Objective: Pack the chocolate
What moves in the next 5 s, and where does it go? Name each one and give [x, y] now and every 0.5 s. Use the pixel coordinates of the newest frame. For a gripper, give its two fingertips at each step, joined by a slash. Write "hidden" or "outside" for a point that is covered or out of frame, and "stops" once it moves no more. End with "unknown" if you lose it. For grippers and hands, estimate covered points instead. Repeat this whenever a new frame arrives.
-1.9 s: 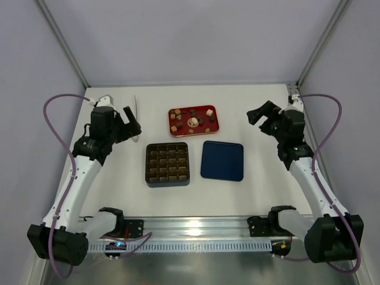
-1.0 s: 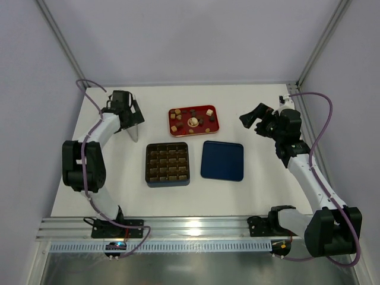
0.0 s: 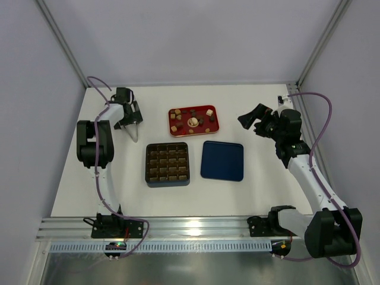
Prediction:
metal tongs: [129, 118] [129, 119] [129, 122] [131, 116] [142, 113] [160, 113] [172, 119] [175, 122] [176, 123] stops
robot's left gripper: [121, 128]/[138, 123] [123, 128]/[137, 124] [124, 129]/[134, 126] [124, 124]/[135, 121] [134, 119]/[144, 117] [156, 117]/[167, 116] [168, 125]/[178, 125] [170, 128]/[179, 129] [171, 129]/[179, 130] [173, 131]/[180, 132] [172, 133]/[179, 134]

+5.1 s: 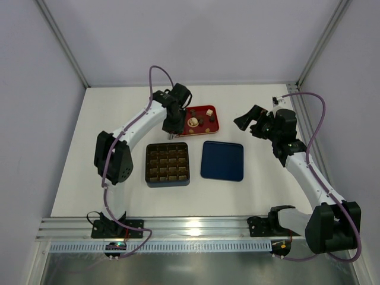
metal tongs: [176, 126] [177, 128] [178, 126] [178, 126] [177, 128] [177, 129] [177, 127] [174, 125] [172, 122] [158, 136] [149, 149]
brown rectangular chocolate: hidden hidden hidden hidden hidden hidden hidden hidden [179, 113] [167, 126] [159, 136]
robot's left gripper: [172, 133]/[179, 134] [174, 133]/[181, 134] [175, 131]/[183, 132] [174, 130]/[182, 132] [174, 132]/[181, 134] [176, 133]/[181, 135] [176, 131]/[181, 133] [177, 126]/[181, 127] [174, 120]/[179, 121] [157, 137]/[162, 138] [146, 155]/[151, 155]
robot's right gripper: [235, 120]/[250, 126] [235, 120]/[250, 127] [235, 121]/[249, 127] [235, 121]/[249, 127] [235, 121]/[249, 128] [234, 121]/[248, 128] [234, 121]/[248, 128] [234, 121]/[248, 128] [233, 122]/[247, 129] [224, 126]/[238, 131] [216, 129]/[230, 133]

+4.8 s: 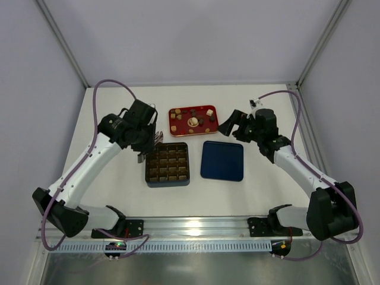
metal tongs: [150, 147] [147, 152] [145, 158] [146, 159] [146, 159] [154, 148] [172, 127] [182, 127] [183, 129] [184, 131] [184, 132]
brown rectangular chocolate: [159, 136] hidden hidden hidden hidden [154, 153] stops
robot's left gripper: [148, 150]/[153, 150] [143, 159]/[148, 159] [142, 158]/[147, 159] [143, 158]/[148, 158] [142, 158]/[149, 158] [146, 150]/[154, 150] [171, 128]/[178, 129] [181, 133]/[188, 134] [181, 134]/[188, 135] stops

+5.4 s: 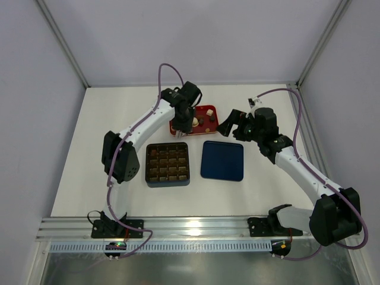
metal tongs: [183, 128] [183, 126] [184, 127] [185, 129] [186, 131] [186, 131] [185, 131] [185, 129] [184, 126] [181, 125] [168, 133]
robot's left gripper: [182, 132]/[187, 133] [181, 130]/[187, 131] [181, 131]/[189, 133] [182, 132]/[190, 134] [183, 134]/[190, 136] [183, 135]/[189, 136] [183, 134]/[188, 135] [183, 132]/[187, 133] [183, 131]/[187, 132] [181, 126]/[185, 127] [167, 133]/[172, 133]

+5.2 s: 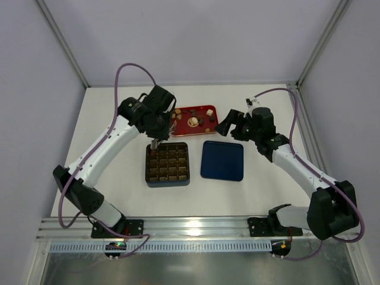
metal tongs: [164, 135] [153, 154] [153, 155] [153, 156] [162, 142] [173, 121] [172, 114] [172, 114] [172, 116] stops
robot's left gripper: [161, 138]/[167, 138] [151, 156]/[156, 157] [150, 157]/[156, 158] [150, 156]/[158, 157] [156, 140]/[164, 141] [169, 123]/[178, 124] [166, 118]/[175, 120] [167, 119]/[174, 120] [167, 122]/[174, 123] stops

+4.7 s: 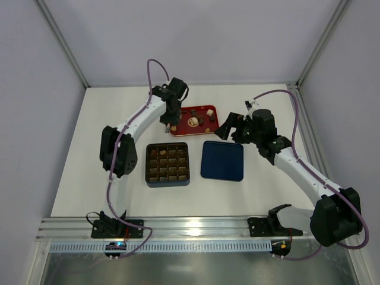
metal tongs: [171, 120] [170, 119] [169, 116] [167, 122] [162, 141] [161, 156] [161, 161] [165, 150] [182, 129] [198, 121] [198, 121]
tan square chocolate: hidden hidden hidden hidden [171, 129] [170, 144] hidden [173, 151] stops
robot's left gripper: [167, 124]/[173, 125] [168, 124]/[173, 124] [167, 120]/[171, 121] [165, 127]/[170, 127] [159, 144]/[165, 145] [157, 162]/[162, 163] [158, 162]/[165, 162] [157, 156]/[167, 157] [179, 129]/[189, 131] [193, 124]/[201, 126] [192, 125]/[200, 128]

